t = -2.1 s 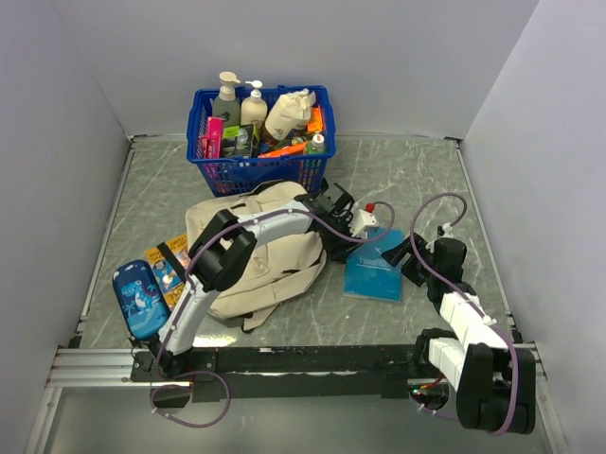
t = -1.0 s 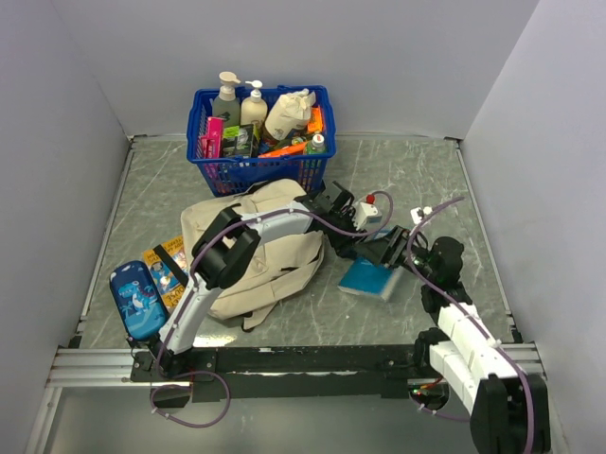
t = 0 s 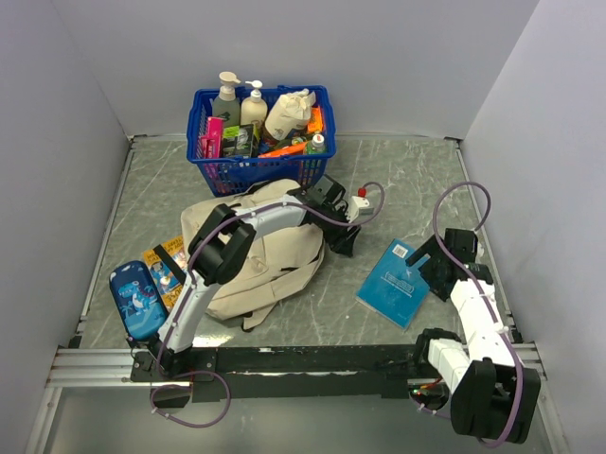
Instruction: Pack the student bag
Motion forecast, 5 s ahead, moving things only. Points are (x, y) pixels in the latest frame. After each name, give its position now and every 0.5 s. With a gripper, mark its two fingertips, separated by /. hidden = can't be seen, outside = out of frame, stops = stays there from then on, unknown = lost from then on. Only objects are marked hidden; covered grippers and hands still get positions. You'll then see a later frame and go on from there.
blue book: (395, 283) (380, 277) (369, 273) (368, 273) (364, 268) (358, 263) (353, 259) (342, 260) (329, 261) (328, 264) (333, 267)
beige backpack: (253, 250) (253, 250) (253, 250) (253, 250) (248, 251) (241, 252) (234, 254) (229, 254) (224, 254) stops
yellow storybook: (176, 271) (176, 271) (176, 271) (176, 271) (170, 272) (162, 273) (155, 274) (150, 274) (145, 274) stops
blue pencil case: (138, 300) (138, 300) (138, 300) (138, 300) (132, 300) (123, 300) (114, 300) (109, 300) (104, 300) stops
robot's left gripper: (348, 245)/(352, 256) (352, 242)/(357, 253) (345, 239)/(349, 250) (343, 242)/(347, 253) (339, 248)/(343, 258) (328, 249)/(332, 260) (320, 254)/(325, 264) (315, 256)/(321, 264) (317, 244)/(324, 251) (354, 248)/(359, 257) (327, 229)/(335, 240)
robot's right gripper: (409, 263)/(431, 287) (398, 277)/(419, 301) (373, 268)/(396, 288) (378, 268)/(400, 289) (370, 265)/(393, 285) (363, 251)/(383, 270) (356, 240)/(373, 256) (350, 242)/(365, 255) (335, 261)/(348, 272) (314, 250)/(324, 253) (361, 243)/(378, 253)

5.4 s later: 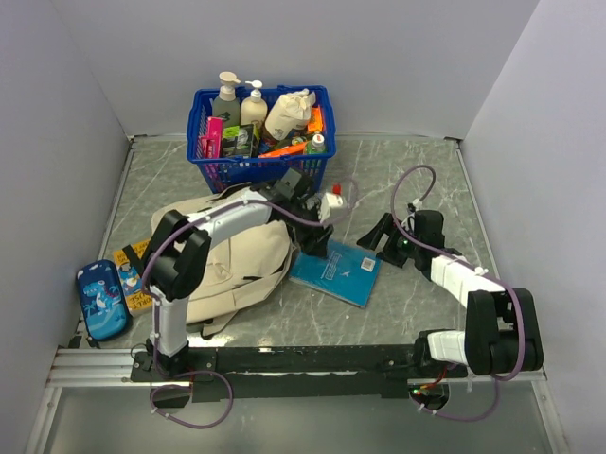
blue book: (336, 270) (337, 270) (349, 269) (354, 263) (347, 258) (347, 256) (344, 255) (340, 255) (337, 255) (348, 260) (348, 262)
robot's left gripper: (325, 242)/(328, 258) (324, 271)/(322, 292) (330, 263)/(330, 285) (324, 232)/(331, 251) (321, 238)/(332, 253) (320, 235)/(331, 248) (321, 235)/(332, 246) (329, 231)/(339, 241) (332, 232)/(341, 242) (330, 239)/(339, 248) (323, 246)/(332, 253)
robot's right gripper: (359, 241)/(376, 253) (357, 233)/(375, 244) (358, 246)/(376, 254) (360, 264)/(378, 273) (359, 269)/(377, 279) (360, 251)/(379, 263) (351, 244)/(368, 255) (339, 257)/(351, 269) (341, 258)/(354, 270) (361, 248)/(377, 263) (363, 251)/(381, 267)

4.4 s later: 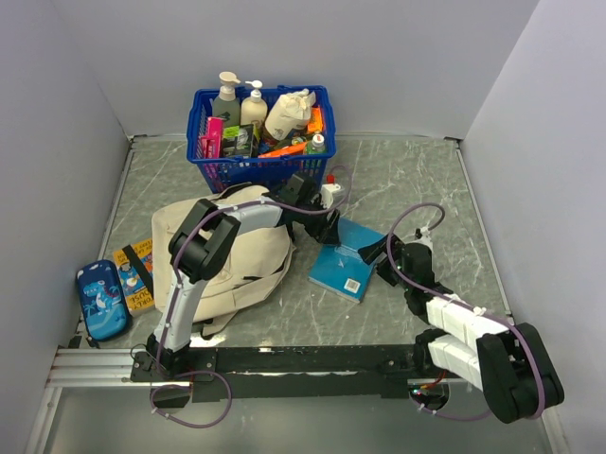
blue book: (347, 259) (348, 263) (347, 260) (347, 261) (348, 254) (355, 246) (354, 248) (358, 249) (354, 257) (355, 261) (356, 264)
robot's left gripper: (331, 237)/(340, 246) (324, 245)/(332, 252) (323, 248)/(331, 253) (326, 247)/(331, 249) (332, 245)/(337, 247) (339, 257)/(343, 260) (339, 258)/(344, 261) (336, 249)/(344, 255) (298, 207)/(319, 228) (271, 219)/(294, 238) (282, 231)/(282, 231)
robot's right gripper: (360, 249)/(376, 264) (363, 251)/(381, 267) (356, 243)/(373, 258) (357, 246)/(371, 260) (348, 236)/(358, 247) (348, 230)/(357, 234) (343, 244)/(358, 245) (354, 248)/(362, 248) (354, 256)/(361, 257) (356, 262)/(363, 263) (356, 263)/(363, 264)

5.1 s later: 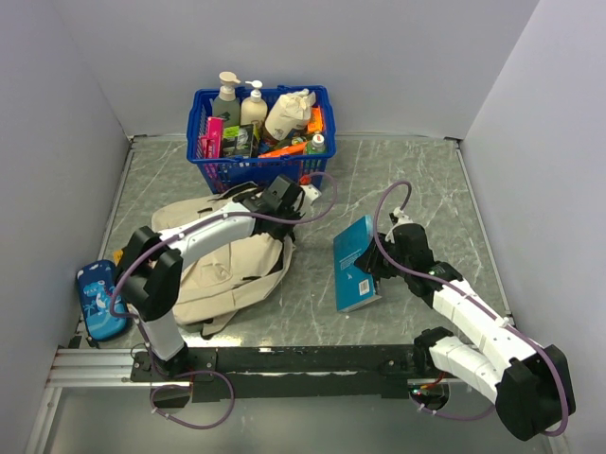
blue book: (356, 264) (362, 258) (374, 241) (357, 237) (342, 235) (320, 244) (305, 256) hidden (289, 253) (274, 247) hidden
beige backpack: (223, 257) (239, 260) (257, 264) (260, 266) (259, 266) (265, 266) (272, 270) (268, 268) (270, 267) (260, 263) (247, 253)
robot's left gripper: (282, 232)/(282, 232) (295, 215)/(295, 215) (295, 233)/(295, 233) (294, 231)/(294, 231) (294, 234)/(294, 234) (308, 235)/(308, 235) (315, 241)/(315, 241) (301, 222)/(301, 222) (293, 221)/(293, 221) (236, 225)/(236, 225) (203, 186)/(203, 186)
robot's right gripper: (356, 263)/(363, 264) (352, 266)/(358, 267) (378, 238)/(386, 240) (355, 239)/(361, 241) (345, 224)/(350, 227) (320, 230)/(326, 233) (297, 238)/(302, 242) (268, 251)/(280, 258) (285, 245)/(307, 249) (341, 219)/(364, 226) (342, 243)/(366, 251)

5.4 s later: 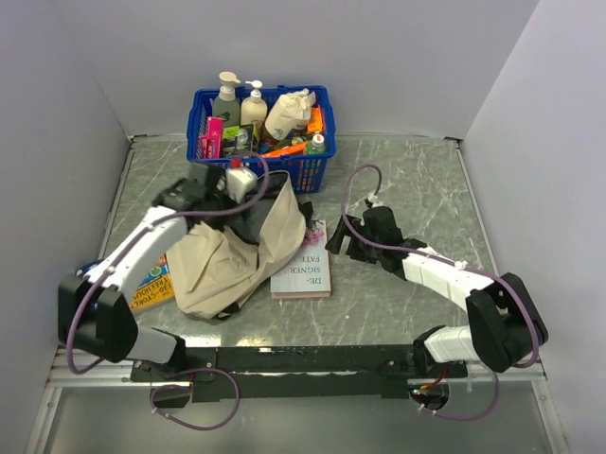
blue book: hidden hidden (316, 251) (294, 245) (276, 241) stops
beige backpack: (237, 246) (255, 251) (286, 255) (279, 256) (264, 254) stops
white book with pink flowers: (301, 259) (324, 256) (364, 266) (381, 270) (383, 268) (383, 265) (384, 262) (391, 255) (393, 245) (394, 235) (393, 231)
robot's left gripper: (228, 221)/(228, 221) (272, 244)/(272, 244) (319, 257)/(319, 257) (248, 227)/(248, 227) (246, 229)/(246, 229) (247, 229)/(247, 229) (241, 227)/(241, 227) stops
robot's right gripper: (327, 246)/(351, 252) (318, 242)/(342, 248) (356, 246)/(384, 253) (345, 281)/(370, 291) (347, 293)/(373, 302) (372, 275)/(402, 289) (349, 287)/(378, 298) (387, 270)/(410, 292) (397, 225)/(419, 246) (374, 246)/(389, 269) (370, 240)/(377, 256)

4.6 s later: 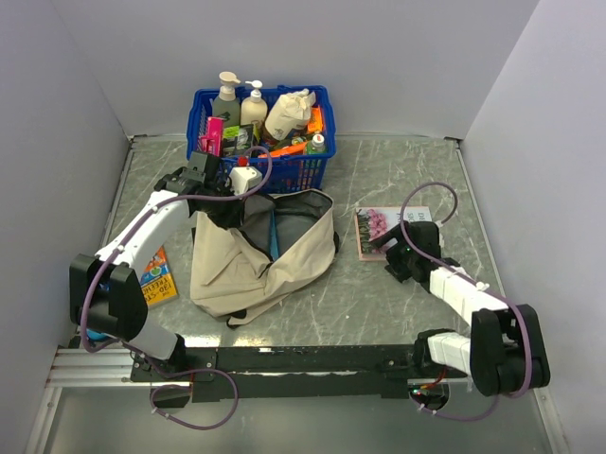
white book with pink flowers: (394, 233) (393, 230) (392, 228) (392, 228) (392, 228) (392, 228) (392, 226) (394, 216) (400, 196) (354, 185) (322, 214)
robot's left gripper: (240, 225)/(240, 225) (240, 225)/(240, 225) (240, 226)/(240, 226) (239, 226)/(239, 226) (240, 226)/(240, 226) (240, 226)/(240, 226) (240, 227)/(240, 227) (240, 227)/(240, 227) (250, 222)/(250, 222) (268, 219)/(268, 219) (263, 212)/(263, 212)
robot's right gripper: (372, 242)/(386, 265) (370, 240)/(376, 254) (374, 242)/(374, 244) (385, 241)/(387, 247) (399, 236)/(402, 248) (397, 242)/(400, 252) (397, 242)/(398, 248) (399, 238)/(399, 240) (406, 205)/(406, 205) (366, 193)/(366, 193) (337, 214)/(337, 214)

